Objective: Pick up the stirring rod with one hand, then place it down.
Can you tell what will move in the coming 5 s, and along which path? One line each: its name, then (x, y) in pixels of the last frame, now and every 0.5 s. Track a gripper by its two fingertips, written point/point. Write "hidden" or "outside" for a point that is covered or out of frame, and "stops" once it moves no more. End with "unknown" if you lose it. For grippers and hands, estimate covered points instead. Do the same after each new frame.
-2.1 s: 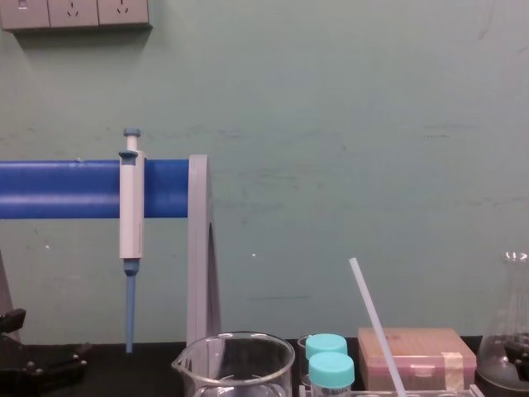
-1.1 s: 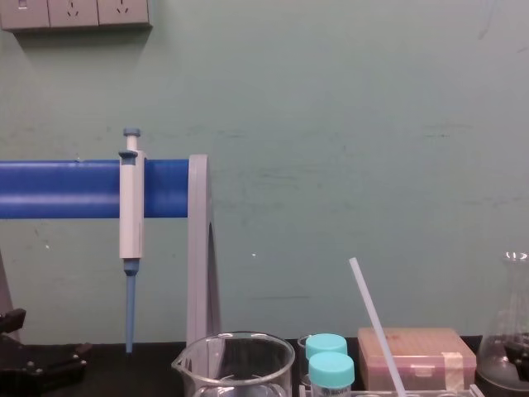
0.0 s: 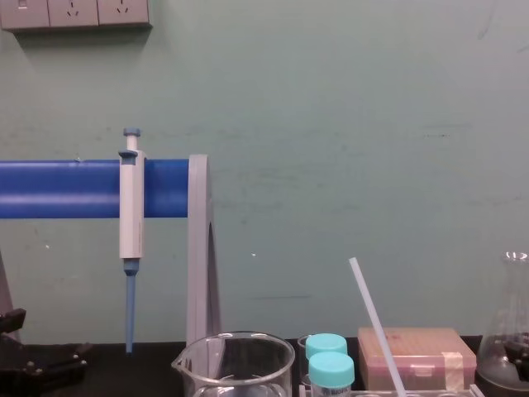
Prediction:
white translucent stirring rod: (389, 361) (389, 361) (389, 361) (389, 361) (389, 361) (389, 361) (389, 361) (389, 361) (392, 359) (389, 334) (410, 279)
right black gripper: (508, 349)/(527, 331) (509, 337)/(527, 320) (497, 325)/(519, 310) (434, 315)/(468, 300) (372, 305)/(417, 290) (342, 303)/(392, 288) (338, 305)/(385, 291) (345, 302)/(376, 293) (360, 299)/(372, 295) (363, 272)/(375, 269) (390, 216)/(404, 213)

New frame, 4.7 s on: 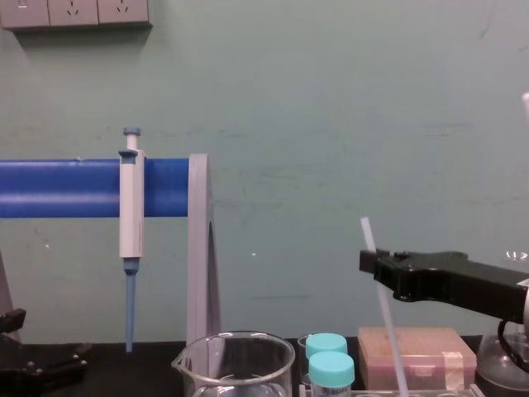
white translucent stirring rod: (388, 324) (424, 249) (454, 189) (465, 188) (476, 186) (474, 186) (472, 186) (471, 189) (468, 190) (441, 213) (418, 262)
right black gripper: (365, 261)/(377, 259) (406, 185)/(421, 183) (442, 124)/(459, 121) (452, 122)/(470, 120) (463, 121)/(481, 118) (461, 121)/(480, 118) (459, 121)/(478, 118) (457, 124)/(476, 121) (454, 126)/(473, 123) (427, 144)/(446, 142) (403, 192)/(421, 190)

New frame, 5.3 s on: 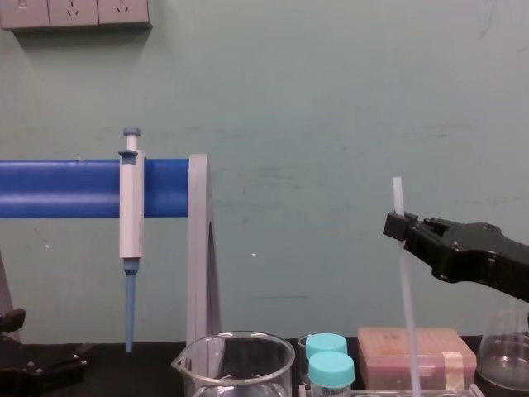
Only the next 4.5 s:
white translucent stirring rod: (407, 294) (402, 323) (404, 339) (399, 346) (394, 353) (392, 361) stops
right black gripper: (390, 225)/(407, 222) (384, 255)/(400, 252) (385, 274)/(402, 271) (380, 281)/(398, 276) (375, 289)/(395, 281) (364, 294)/(401, 279) (373, 274)/(421, 257) (407, 283)/(455, 267) (446, 300)/(492, 285) (485, 318)/(527, 303)

